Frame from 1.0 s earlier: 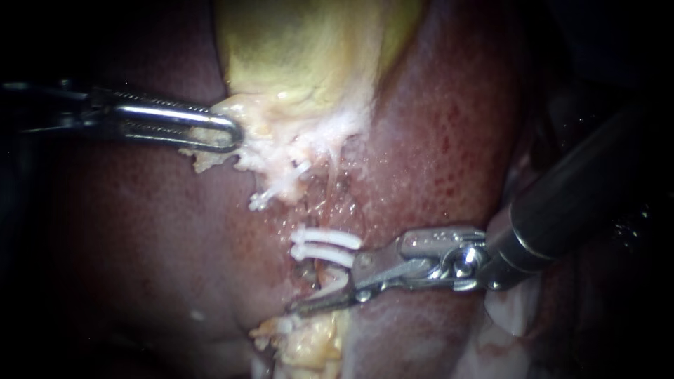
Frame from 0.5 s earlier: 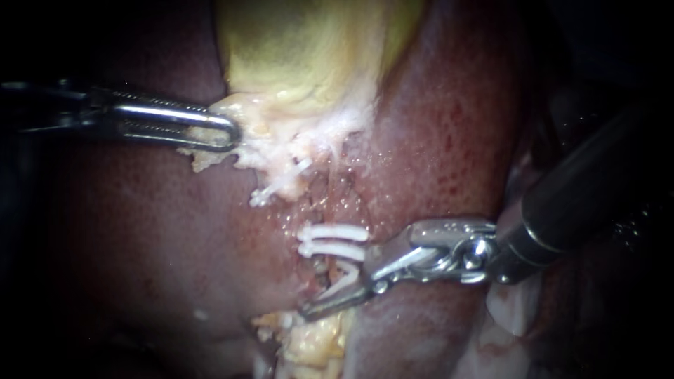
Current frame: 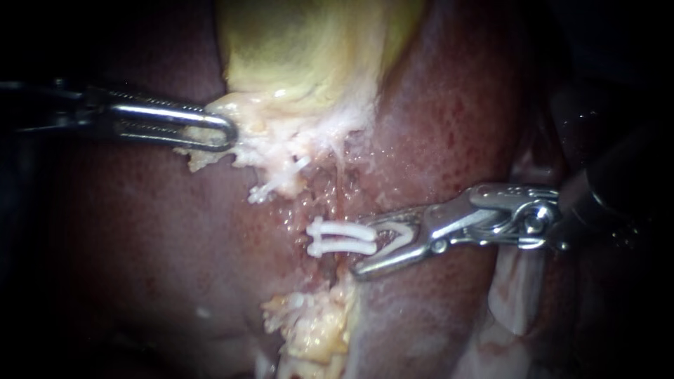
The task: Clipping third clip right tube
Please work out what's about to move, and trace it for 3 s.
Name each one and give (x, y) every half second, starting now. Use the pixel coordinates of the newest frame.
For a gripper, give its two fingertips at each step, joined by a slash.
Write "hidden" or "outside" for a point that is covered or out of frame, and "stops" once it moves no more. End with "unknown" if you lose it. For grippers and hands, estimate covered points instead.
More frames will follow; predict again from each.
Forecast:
white plastic clip: (385, 243) (392, 213) (356, 195) (334, 185) (326, 184) (323, 191) (317, 192)
left gripper: (237, 135)/(232, 126) (232, 133)/(226, 124) (222, 117)/(217, 109) (217, 108)/(212, 100) stops
right gripper: (355, 273)/(370, 224) (360, 238)/(362, 194) (322, 220)/(326, 175) (300, 208)/(303, 167) (290, 205)/(291, 167) (287, 212)/(286, 175) (278, 204)/(279, 184)

